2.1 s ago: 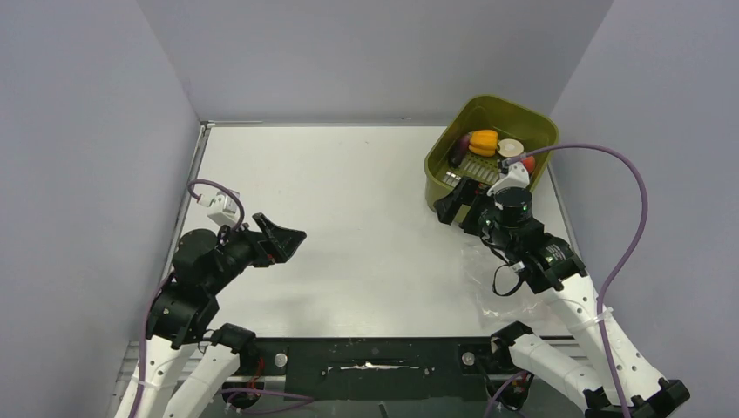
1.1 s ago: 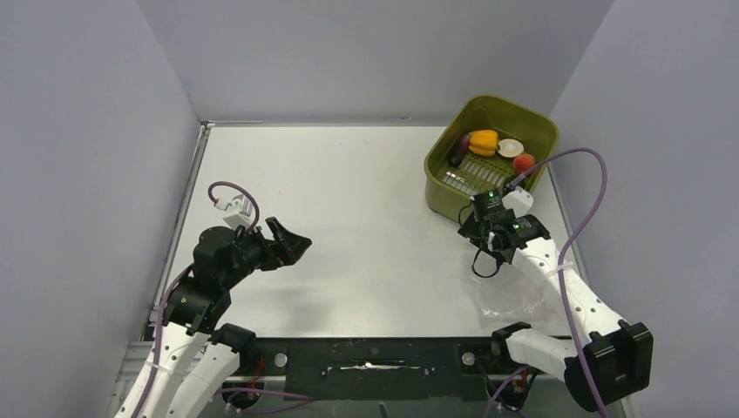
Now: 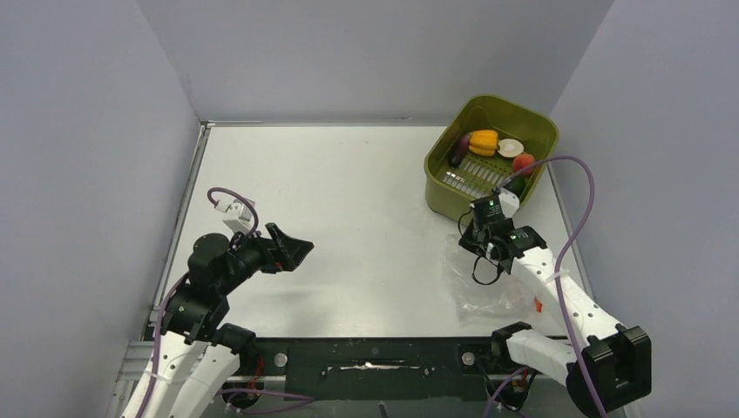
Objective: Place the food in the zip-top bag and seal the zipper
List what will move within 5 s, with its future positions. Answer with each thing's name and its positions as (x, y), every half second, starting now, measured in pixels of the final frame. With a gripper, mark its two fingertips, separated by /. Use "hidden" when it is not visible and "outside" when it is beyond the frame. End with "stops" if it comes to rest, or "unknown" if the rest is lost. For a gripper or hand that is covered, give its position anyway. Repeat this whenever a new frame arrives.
clear zip-top bag with orange zipper: (492, 278) (448, 269) (409, 243) (383, 223) (383, 211) (379, 212) (362, 225) (351, 233) (342, 199) stops
robot's left gripper: (290, 244)/(311, 244) (294, 243)/(313, 247) (306, 235)/(320, 238) (316, 226)/(329, 232) (344, 234)/(360, 247) (349, 238)/(349, 238) (338, 246)/(338, 246) (339, 238)/(339, 238) (323, 202)/(323, 202) stops
robot's right gripper: (462, 241)/(462, 241) (426, 230)/(426, 230) (401, 206)/(401, 206) (389, 184)/(389, 184) (393, 174)/(393, 174) (398, 173)/(398, 173) (419, 167)/(422, 168) (407, 226)/(420, 221) (397, 239)/(408, 219) (385, 229)/(396, 209) (386, 221)/(394, 207)

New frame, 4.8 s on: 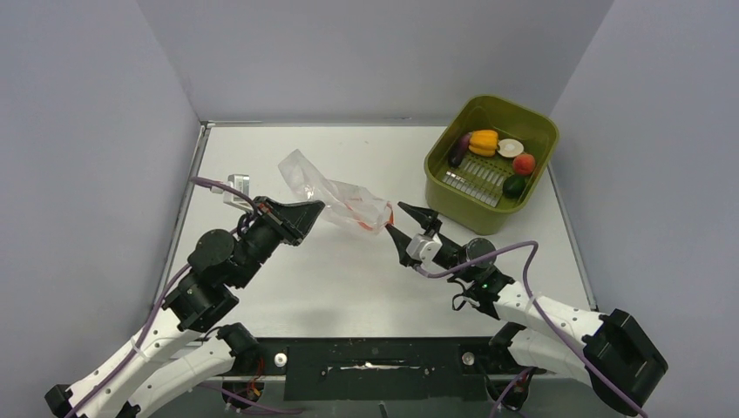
clear zip-top bag with orange zipper: (337, 196) (336, 203) (337, 213) (351, 227) (359, 246) (361, 241) (366, 233) (366, 227) (366, 223) (373, 223) (376, 225)
robot's left gripper: (321, 202)/(321, 202) (320, 204)/(320, 204) (317, 206)/(317, 206) (314, 204)/(314, 204) (311, 207)/(330, 206) (340, 217)/(357, 223) (363, 226)/(378, 235) (372, 249)/(390, 265) (366, 239)/(376, 246) (367, 239)/(367, 239) (369, 239)/(369, 239)
robot's right gripper: (386, 223)/(396, 206) (385, 224)/(393, 211) (387, 217)/(387, 217) (402, 237)/(402, 237) (402, 252)/(402, 252) (393, 235)/(393, 235) (398, 241)/(398, 241) (400, 240)/(400, 240) (401, 241)/(401, 241) (417, 244)/(417, 244) (406, 232)/(421, 239)

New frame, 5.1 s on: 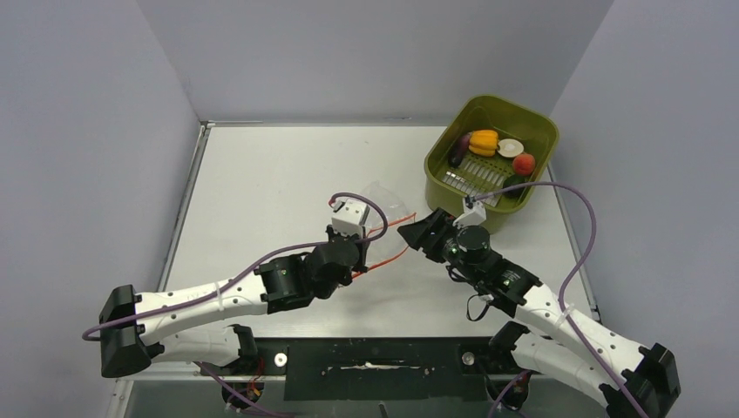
clear zip-top bag with orange zipper: (376, 226) (366, 230) (364, 231) (351, 228) (340, 226) (346, 229) (348, 232) (346, 231) (343, 229) stops
robot's left gripper: (369, 240)/(369, 240) (354, 229)/(354, 229) (349, 226)/(349, 226) (338, 229)/(338, 229) (333, 229)/(333, 229) (338, 235)/(338, 235) (340, 238)/(340, 238) (337, 235)/(337, 235) (334, 233)/(334, 233) stops
robot's right gripper: (400, 229)/(414, 237) (385, 250)/(396, 255) (389, 255)/(406, 259) (392, 221)/(421, 215) (436, 171)/(471, 167) (475, 161)/(505, 159) (485, 166)/(503, 164) (481, 147)/(511, 141) (481, 143)/(507, 128) (472, 146)/(493, 126) (475, 146)/(489, 129)

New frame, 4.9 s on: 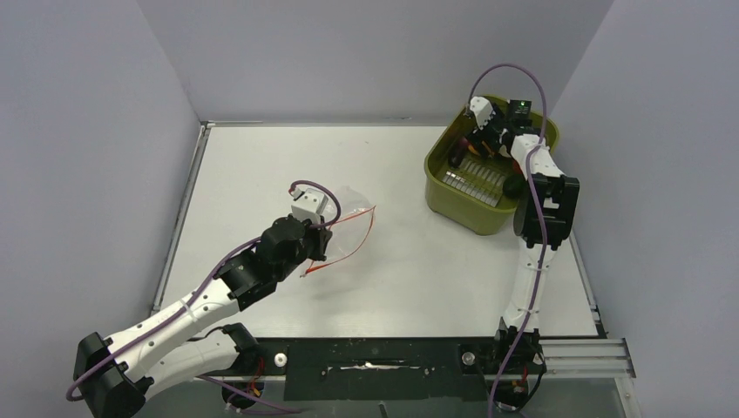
clear zip-top bag with orange zipper: (341, 229) (338, 229) (335, 228) (335, 229) (337, 229) (338, 229) (330, 231) (325, 230) (324, 234) (329, 233) (335, 233)
yellow bell pepper: (482, 143) (482, 145) (481, 146) (480, 148) (480, 147) (480, 148) (486, 148) (487, 136) (442, 147) (388, 191) (369, 225)
robot's left gripper: (331, 232)/(331, 232) (328, 232)/(328, 232) (327, 231)/(327, 231) (326, 232)/(326, 232) (327, 228)/(327, 228) (328, 229)/(328, 229) (324, 239)/(324, 239) (319, 236)/(319, 236) (323, 247)/(323, 247) (333, 242)/(333, 242) (338, 243)/(338, 243)
robot's right gripper: (475, 145)/(489, 129) (478, 142)/(487, 131) (479, 146)/(489, 137) (477, 151)/(496, 131) (476, 152)/(491, 133) (475, 153)/(490, 136) (479, 155)/(498, 140) (486, 136)/(512, 126) (430, 156)/(455, 145) (383, 204)/(405, 189) (365, 234)/(384, 224)

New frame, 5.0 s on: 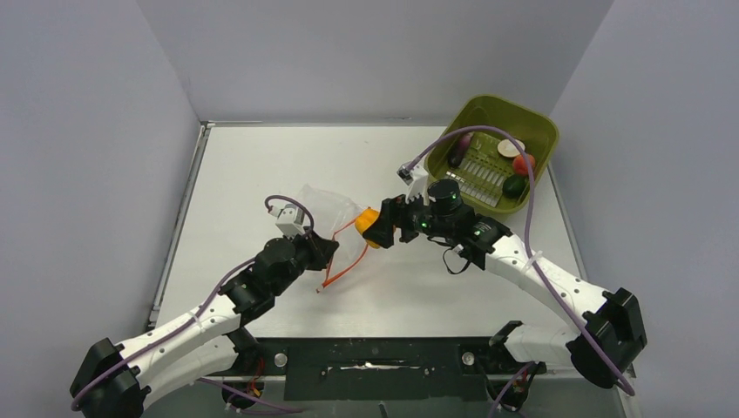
clear zip-top bag with orange zipper: (335, 233) (336, 233) (338, 235) (340, 240) (345, 239) (349, 234) (352, 229) (359, 221) (355, 212) (353, 221) (353, 231)
yellow bell pepper: (369, 225) (368, 241) (367, 246) (362, 251) (358, 256) (362, 250) (365, 245) (360, 234) (336, 223) (331, 231) (329, 237)
robot's left gripper: (338, 243)/(338, 243) (341, 241)/(341, 241) (345, 243)/(345, 243) (348, 242)/(348, 242) (347, 241)/(347, 241) (350, 230)/(350, 230) (353, 225)/(353, 225) (351, 226)/(351, 226) (343, 202)/(343, 202) (343, 219)/(343, 219) (350, 228)/(350, 228)
robot's right gripper: (366, 234)/(384, 224) (361, 244)/(380, 242) (357, 244)/(377, 252) (357, 237)/(378, 249) (369, 241)/(387, 247) (380, 256)/(390, 258) (385, 250)/(392, 251) (386, 237)/(386, 237) (383, 216)/(383, 216) (388, 228)/(388, 228) (389, 240)/(402, 239)

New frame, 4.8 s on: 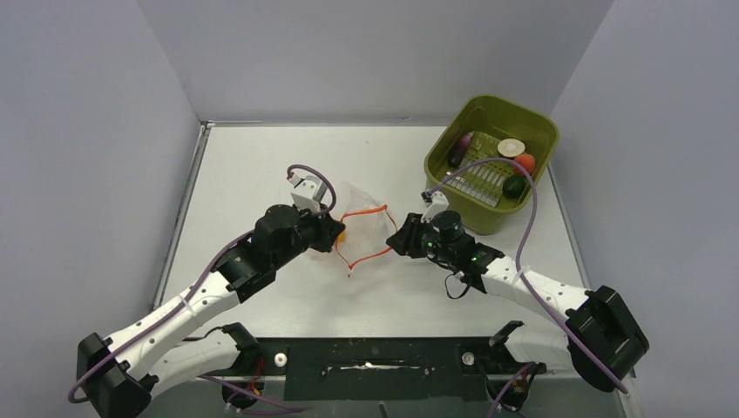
clear zip-top bag with orange zipper: (353, 229) (353, 235) (350, 236) (343, 234) (338, 226) (342, 225) stops
red peach: (524, 164) (524, 164) (524, 164) hidden hidden hidden hidden hidden hidden (509, 164) (509, 164)
robot's left gripper: (344, 225)/(344, 225) (354, 238)/(354, 238) (346, 241)/(346, 241) (334, 237)/(334, 237) (312, 194)/(312, 194) (336, 218)/(336, 218) stops
robot's right gripper: (388, 241)/(394, 241) (393, 216)/(412, 209) (448, 156)/(472, 151) (487, 152)/(509, 148) (484, 147)/(502, 141) (493, 157)/(515, 147) (500, 161)/(526, 150) (507, 174)/(531, 164) (511, 172)/(529, 165) (494, 160)/(510, 154) (492, 162)/(517, 155)

